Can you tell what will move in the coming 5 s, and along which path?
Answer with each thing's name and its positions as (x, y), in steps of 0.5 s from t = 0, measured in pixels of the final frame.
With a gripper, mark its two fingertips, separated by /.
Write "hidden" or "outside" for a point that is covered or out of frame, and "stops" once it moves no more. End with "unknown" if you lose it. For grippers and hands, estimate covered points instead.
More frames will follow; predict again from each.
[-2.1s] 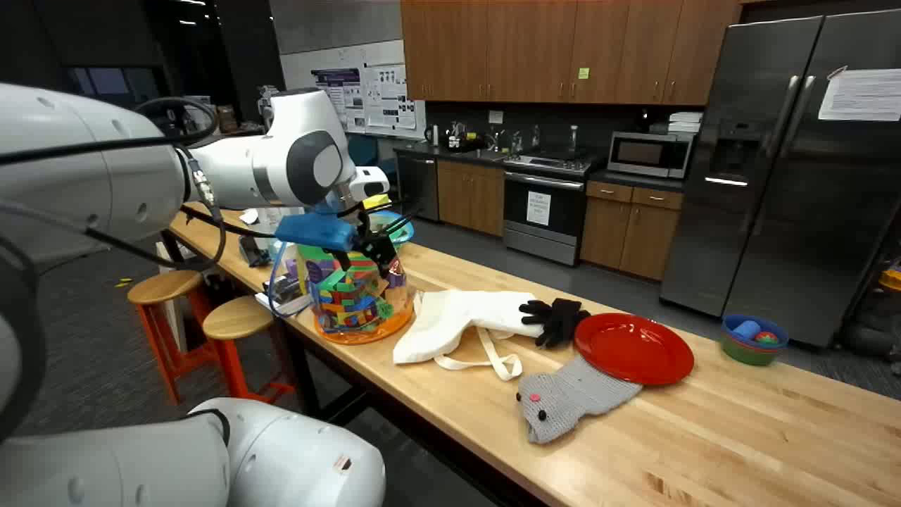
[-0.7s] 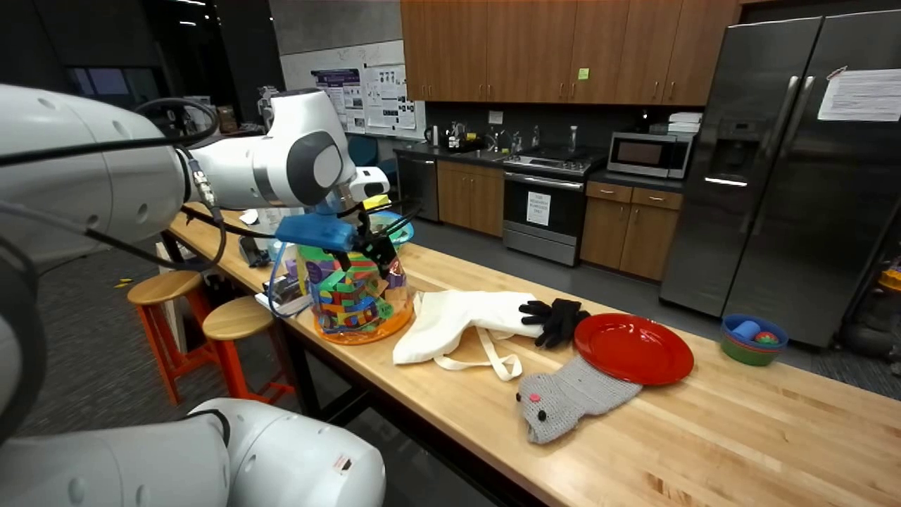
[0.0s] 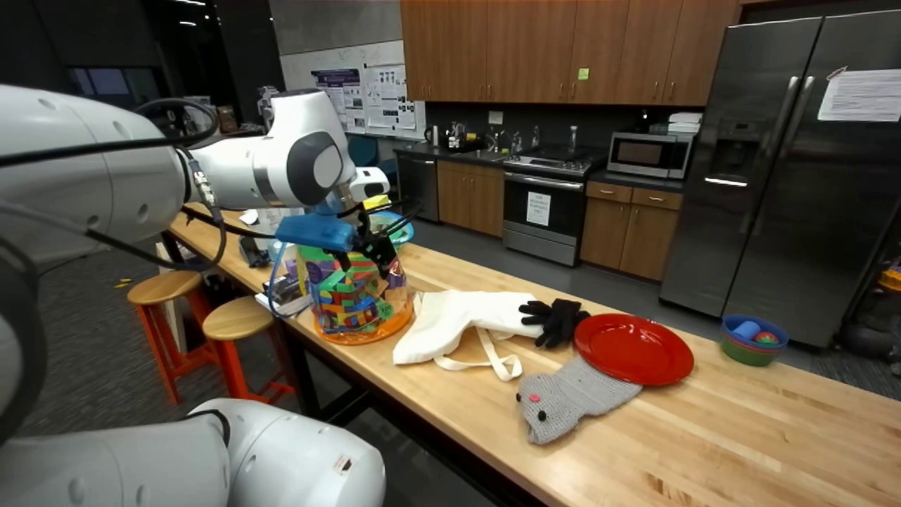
gripper: (387, 278)/(351, 271) (387, 278)/(351, 271) (387, 278)/(351, 271) (387, 278)/(351, 271) (389, 289)/(354, 282) (412, 298)/(376, 291) (445, 303)/(409, 296) (452, 308)/(416, 300) (453, 307)/(416, 300) (453, 307)/(416, 300) (459, 316)/(422, 308)

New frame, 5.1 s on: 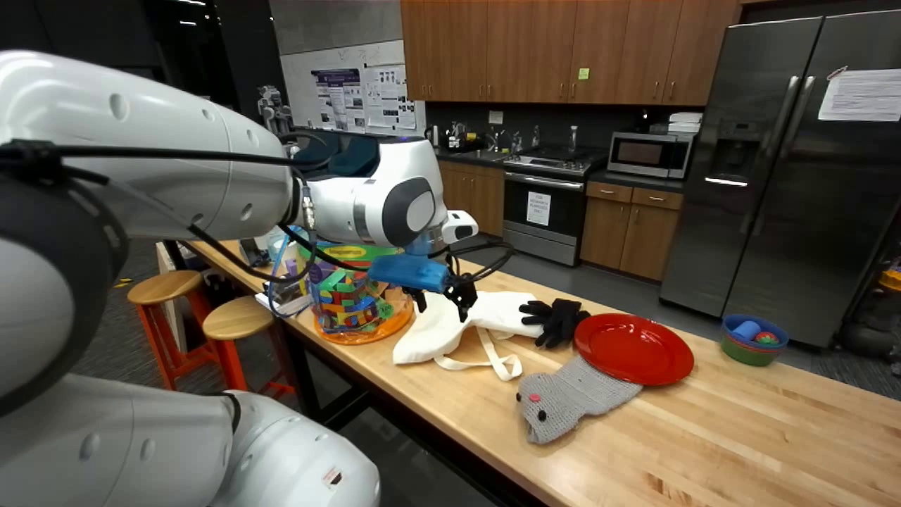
gripper: (465, 322)/(428, 313) (532, 364)/(486, 356) (561, 371)/(514, 360) (568, 381)/(521, 370) (564, 381)/(518, 370) (558, 390)/(513, 378) (560, 395)/(516, 383) (564, 396)/(520, 384) (563, 397)/(519, 385) (558, 415)/(515, 401) (557, 426)/(519, 415)

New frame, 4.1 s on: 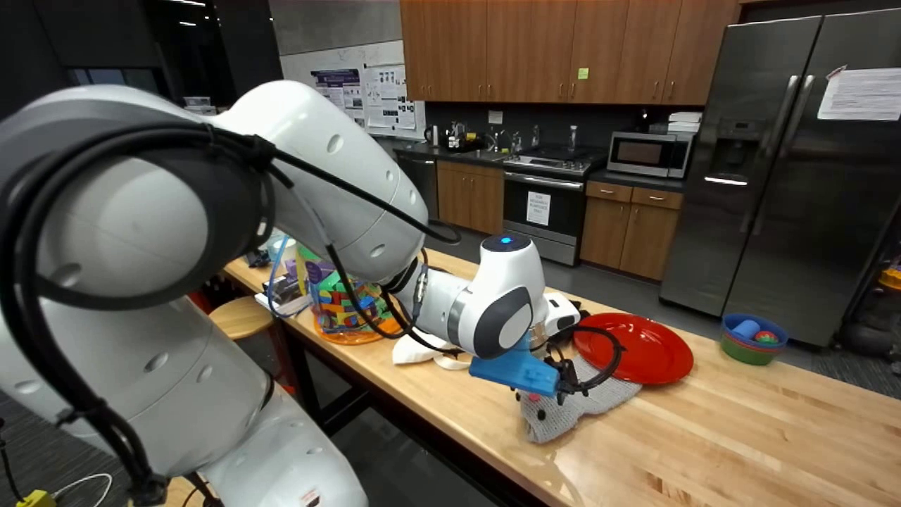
gray knitted sock puppet: (574, 396) (574, 395) (574, 394) (576, 391) (583, 387) (589, 382) (599, 368) (611, 349) (633, 331) (659, 313) (647, 331)
gripper: (561, 401)/(517, 389) (557, 419)/(515, 405) (556, 425)/(521, 414) (544, 416)/(530, 413) (546, 413)/(540, 412) (570, 400)/(563, 399) (589, 373)/(582, 372) (610, 330)/(603, 328) (633, 301)/(626, 299) (661, 286)/(653, 285) (650, 309)/(643, 309)

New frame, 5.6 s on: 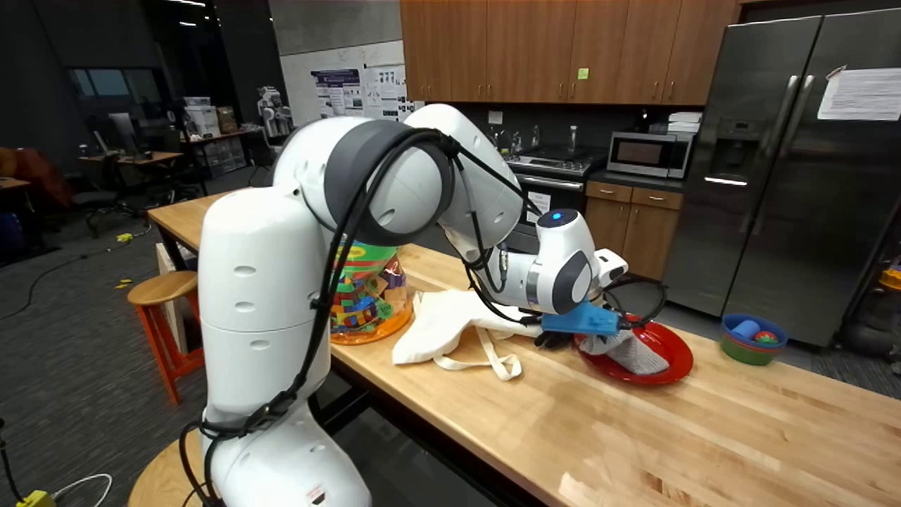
gray knitted sock puppet: (624, 349) (620, 352) (633, 358) (646, 350) (652, 351) (656, 355) (653, 352) (645, 346) (627, 343) (620, 342) (627, 343)
gripper: (604, 341)/(598, 340) (588, 353)/(582, 352) (627, 363)/(621, 362) (660, 348)/(653, 347) (646, 342)/(639, 342) (665, 359)/(658, 358) (675, 351)/(668, 350) (656, 340)/(649, 340) (626, 332)/(620, 332) (608, 344)/(602, 344) (630, 361)/(623, 361)

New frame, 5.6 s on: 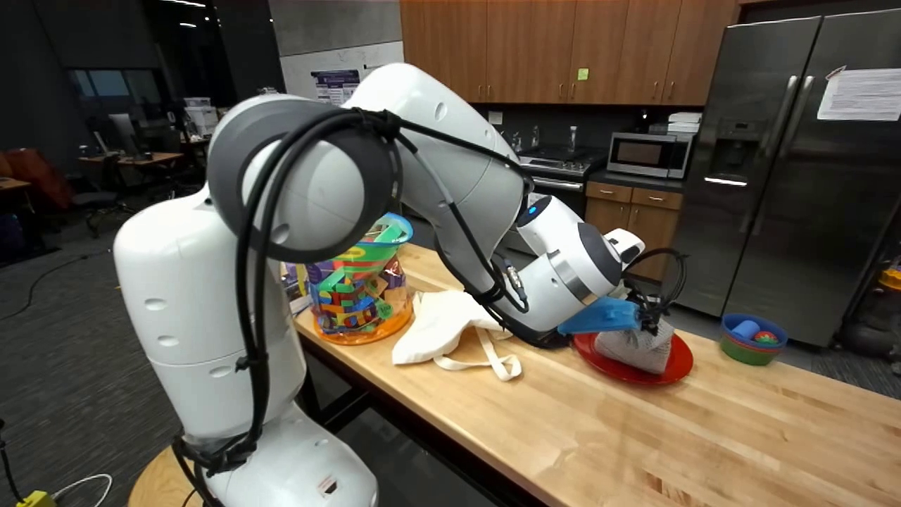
gray knitted sock puppet: (636, 345) (632, 338) (619, 327) (630, 336) (646, 348) (721, 414) (795, 480) (673, 467) (595, 418) (535, 369) (532, 357)
gripper: (656, 331)/(649, 331) (649, 317)/(643, 317) (616, 304)/(610, 305) (614, 304)/(608, 305) (670, 334)/(663, 335) (752, 391)/(742, 391) (817, 470)/(804, 467) (666, 450)/(658, 449) (573, 388)/(567, 387) (507, 347)/(501, 347) (495, 342)/(490, 342)

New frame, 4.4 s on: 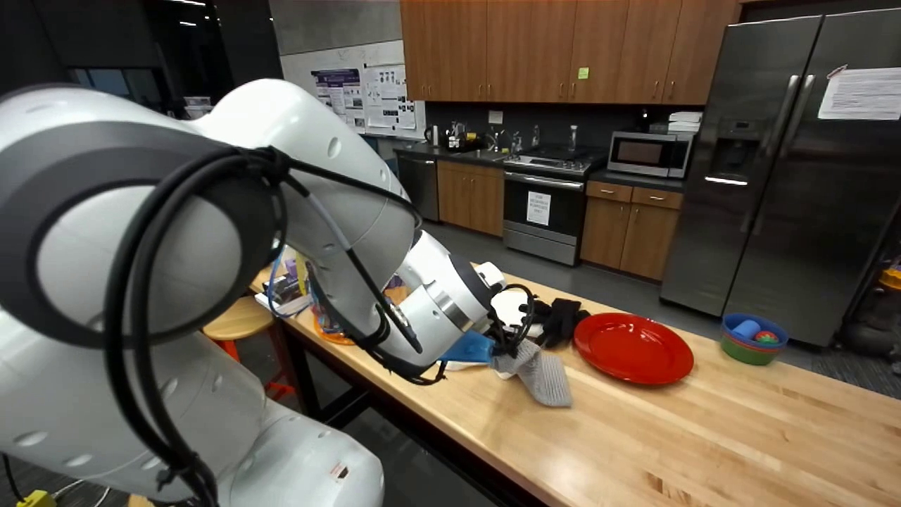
gray knitted sock puppet: (535, 372) (533, 359) (531, 346) (538, 331) (571, 322) (632, 342) (728, 389) (743, 435) (687, 435) (592, 379) (527, 335)
gripper: (515, 353)/(510, 353) (494, 340)/(489, 340) (509, 338)/(504, 338) (536, 299)/(530, 299) (584, 289)/(577, 289) (657, 310)/(649, 309) (744, 349)/(734, 347) (782, 402)/(770, 399) (689, 400)/(679, 398) (581, 343)/(574, 343) (522, 295)/(517, 296)

